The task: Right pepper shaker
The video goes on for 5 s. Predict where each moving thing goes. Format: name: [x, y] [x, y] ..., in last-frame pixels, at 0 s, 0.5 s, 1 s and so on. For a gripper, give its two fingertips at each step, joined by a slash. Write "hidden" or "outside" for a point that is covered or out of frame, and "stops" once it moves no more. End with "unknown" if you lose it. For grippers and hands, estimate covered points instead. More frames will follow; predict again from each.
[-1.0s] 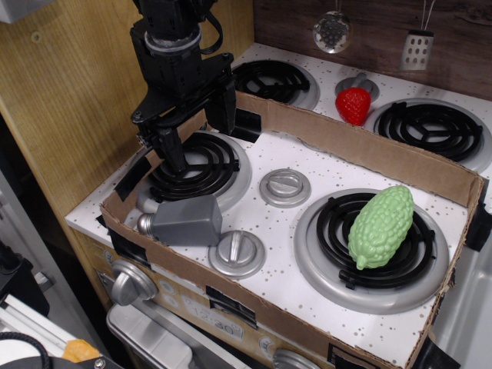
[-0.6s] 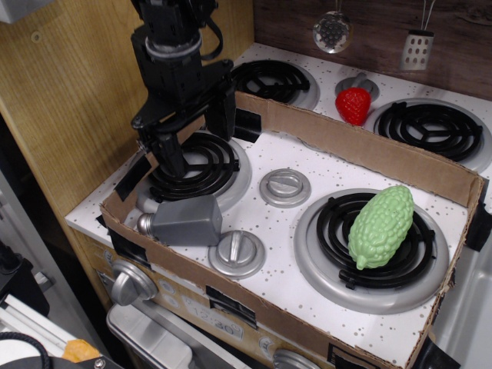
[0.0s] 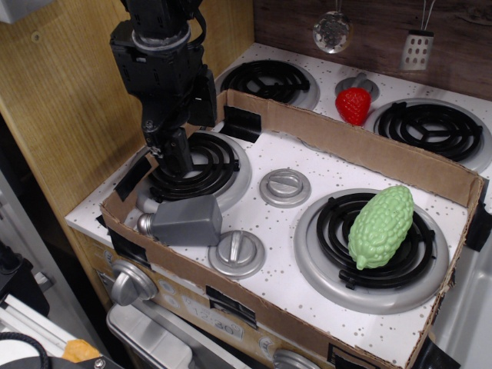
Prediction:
gray pepper shaker with silver cap: [184, 221] [184, 221] [184, 221] [184, 221] [184, 220] [186, 205] [199, 156] [218, 121] [227, 118] [223, 136] [212, 146]
black robot gripper: [183, 174]/[206, 127] [177, 193]/[191, 150] [173, 219]/[184, 176] [175, 238]/[184, 196] [178, 243]/[184, 211] [180, 227]/[187, 196] [190, 181]/[201, 152] [208, 147]/[222, 120] [217, 145]/[233, 118] [207, 154]/[227, 126] [194, 161]/[218, 134]

